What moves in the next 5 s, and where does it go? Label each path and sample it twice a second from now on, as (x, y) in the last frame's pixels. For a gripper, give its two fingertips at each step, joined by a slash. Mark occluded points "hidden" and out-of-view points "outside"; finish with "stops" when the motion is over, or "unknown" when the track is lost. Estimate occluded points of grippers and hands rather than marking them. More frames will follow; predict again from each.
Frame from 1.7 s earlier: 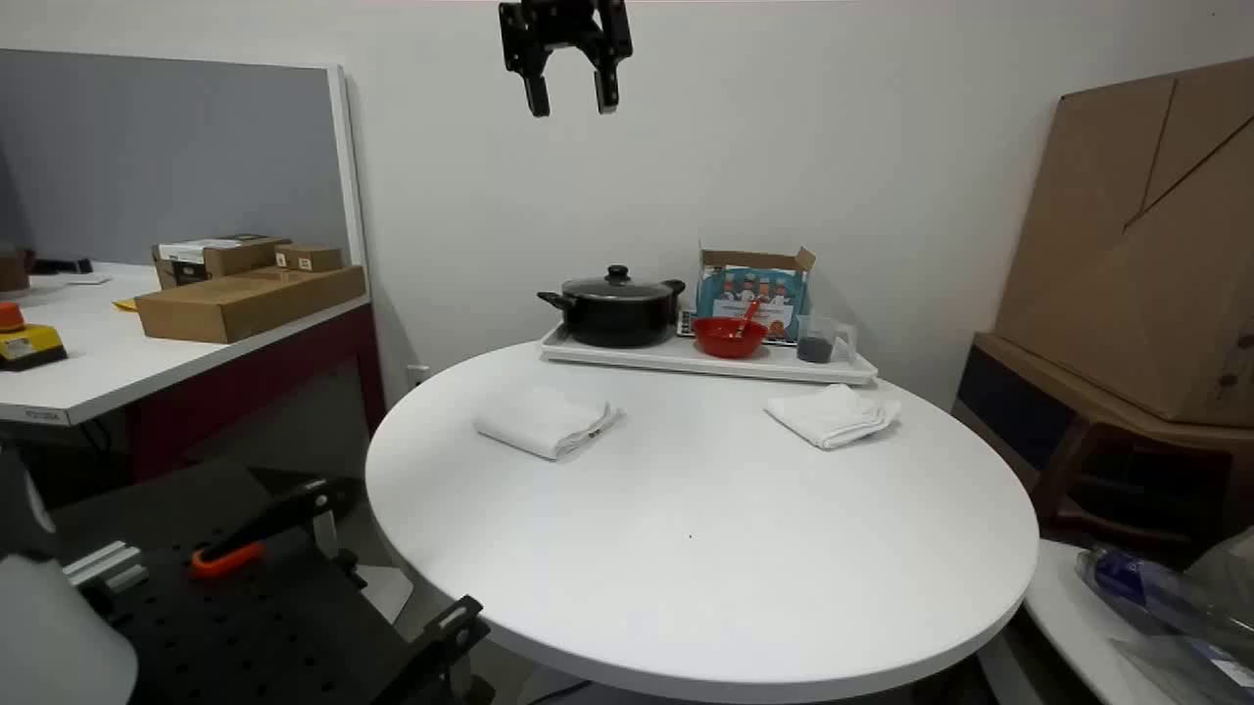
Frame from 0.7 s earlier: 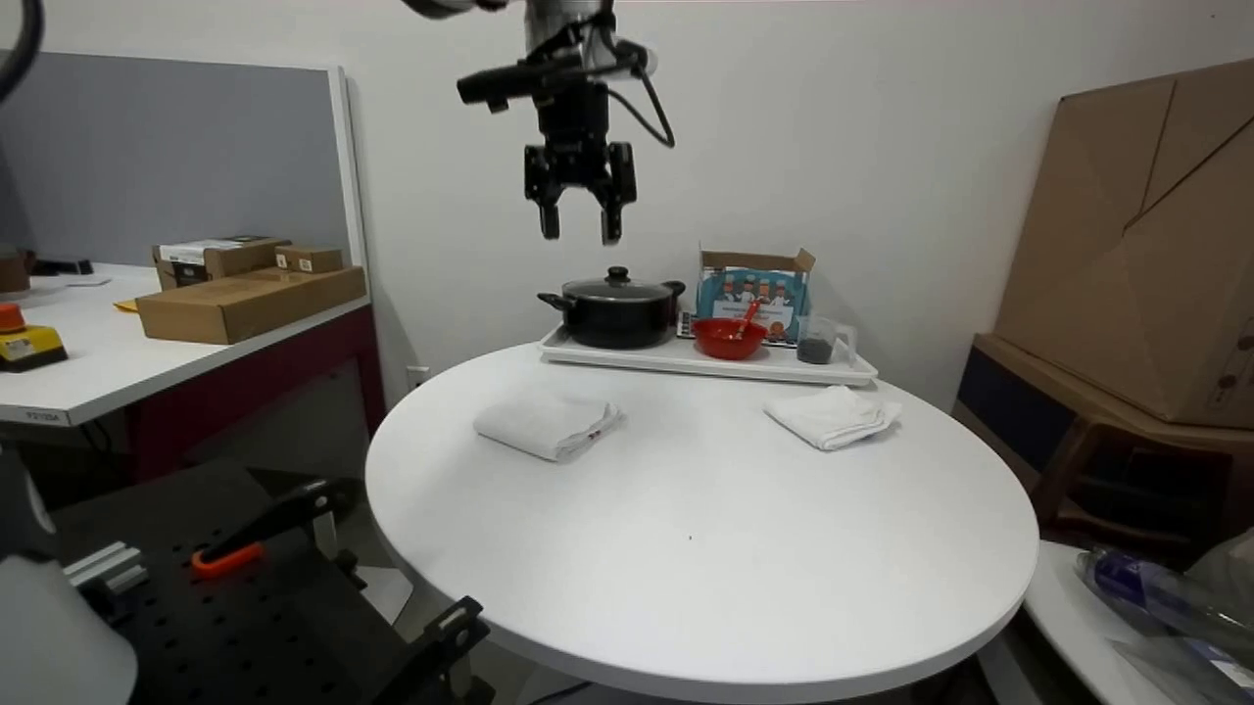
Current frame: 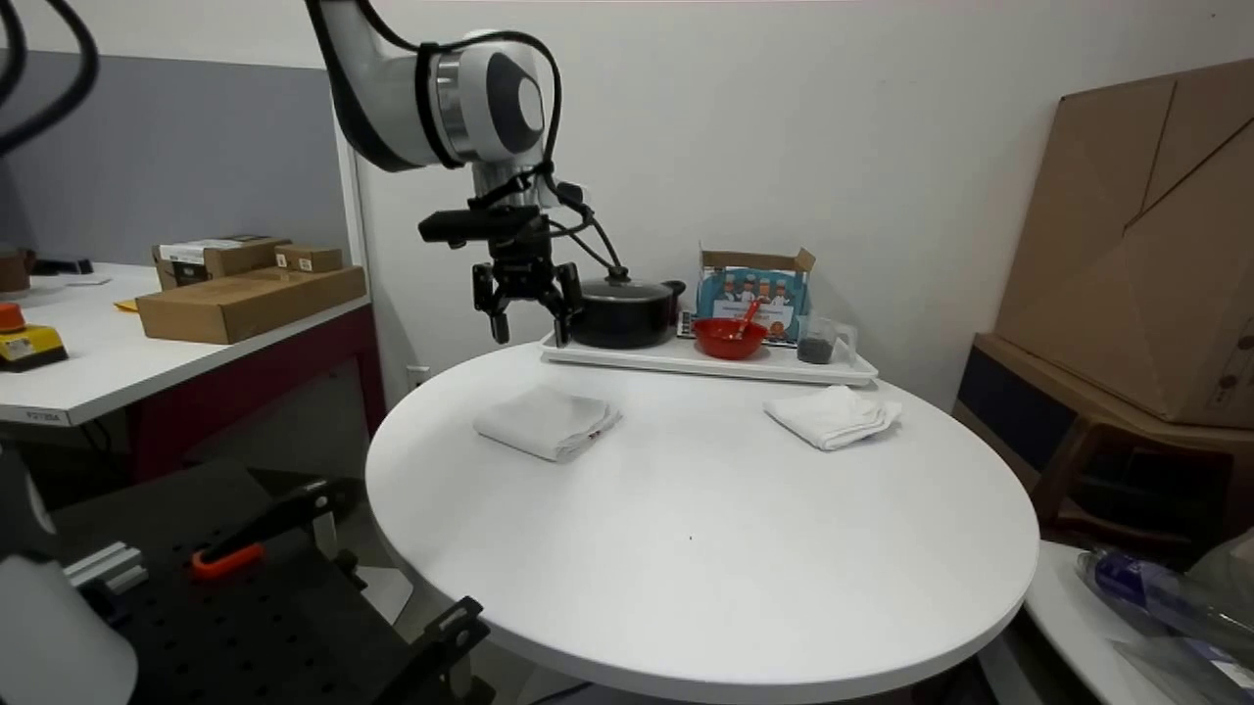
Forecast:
white towel with red marking: (547, 423) (547, 423) (547, 423) (547, 425) (544, 430) (524, 453) (526, 484) (616, 485) (706, 487) (715, 454) (631, 422)
gripper: (562, 344)/(507, 341) (570, 378)/(516, 373) (583, 400)/(533, 391) (572, 424)/(537, 418) (556, 424)/(550, 423) (529, 450)/(524, 449) (536, 479)/(531, 478) (672, 502)/(667, 501) (758, 519)/(754, 517) (725, 424)/(721, 424) (625, 416)/(622, 415)

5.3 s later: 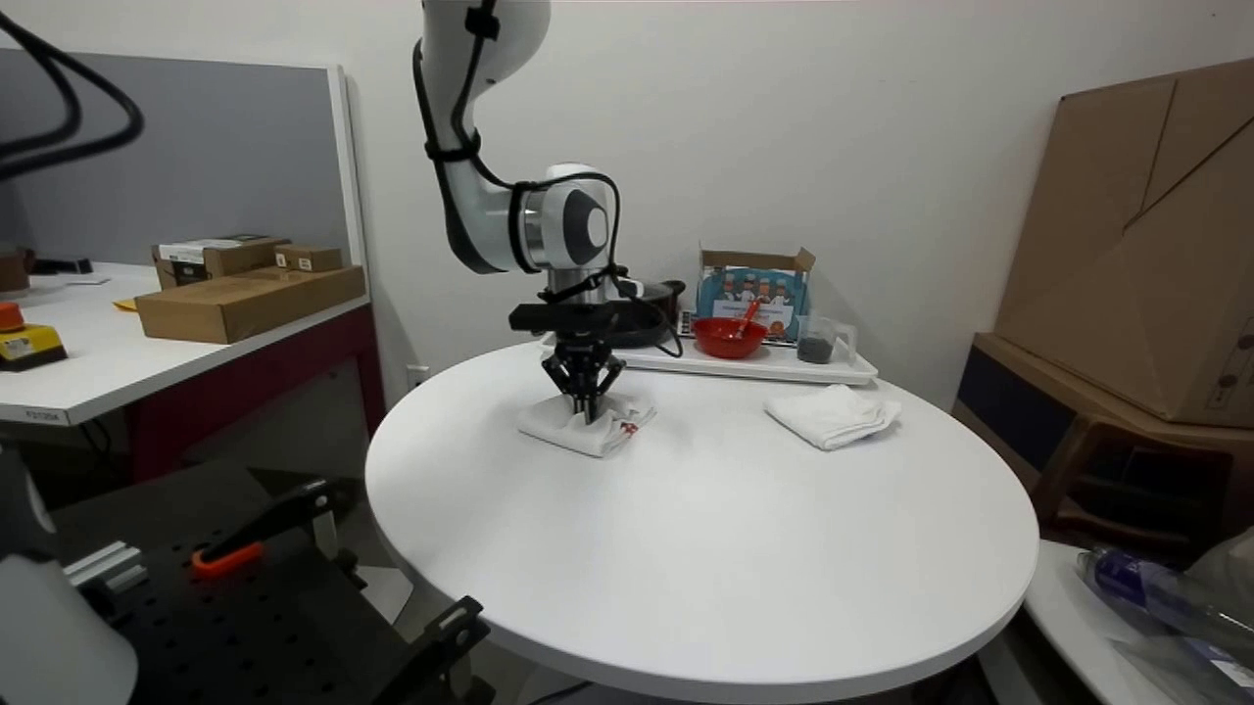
white towel with red marking: (586, 423) (512, 436) (531, 444) (610, 455) (688, 452) (689, 442) (648, 428) (555, 412) (476, 418) (476, 454) (555, 517)
gripper: (589, 420)/(585, 420) (477, 435)/(472, 436) (466, 439)/(461, 439) (622, 451)/(618, 451) (701, 450)/(698, 450) (691, 435)/(687, 436) (668, 425)/(665, 426) (560, 407)/(557, 407) (472, 411)/(468, 411) (477, 448)/(472, 449) (562, 507)/(556, 507)

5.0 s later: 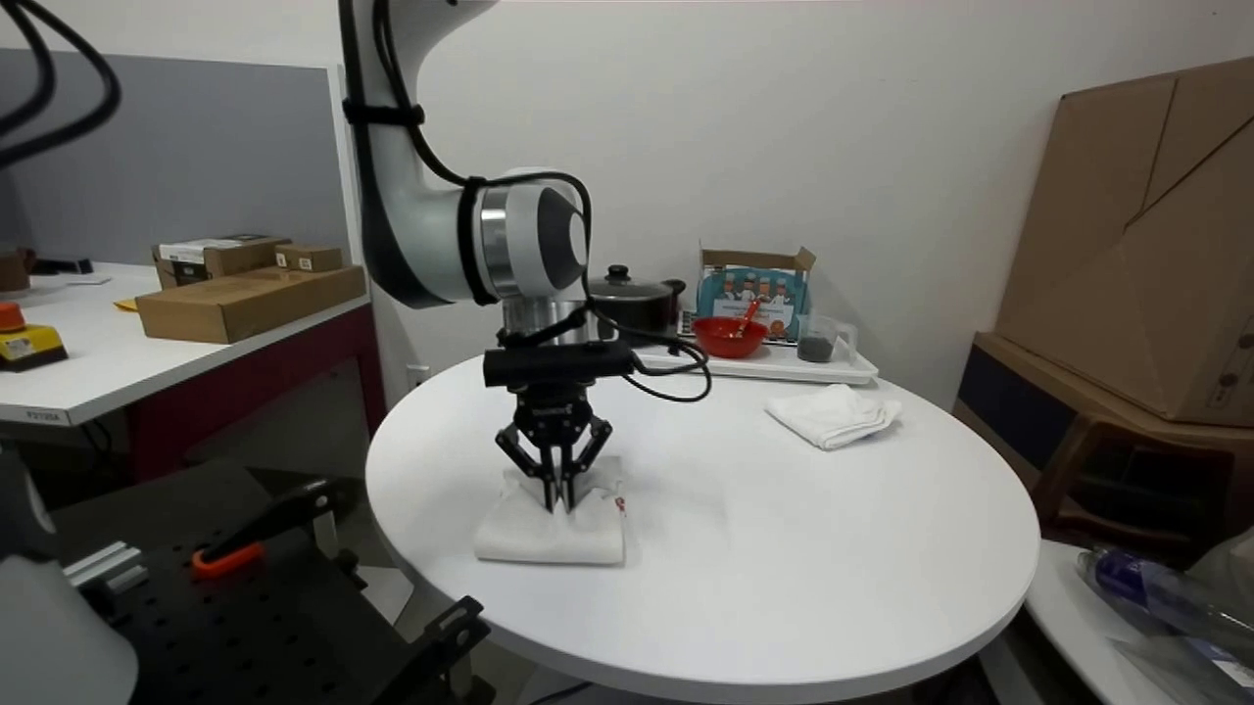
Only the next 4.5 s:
white towel with red marking: (555, 517) (647, 570) (731, 569) (842, 564) (804, 497) (696, 432) (635, 429) (602, 452) (609, 469) (613, 473)
gripper: (562, 507)/(556, 507) (653, 563)/(646, 562) (741, 563)/(735, 561) (851, 556)/(844, 553) (831, 495)/(826, 493) (691, 419)/(687, 419) (613, 410)/(609, 410) (593, 440)/(589, 440) (635, 473)/(601, 465) (578, 425)/(521, 402)

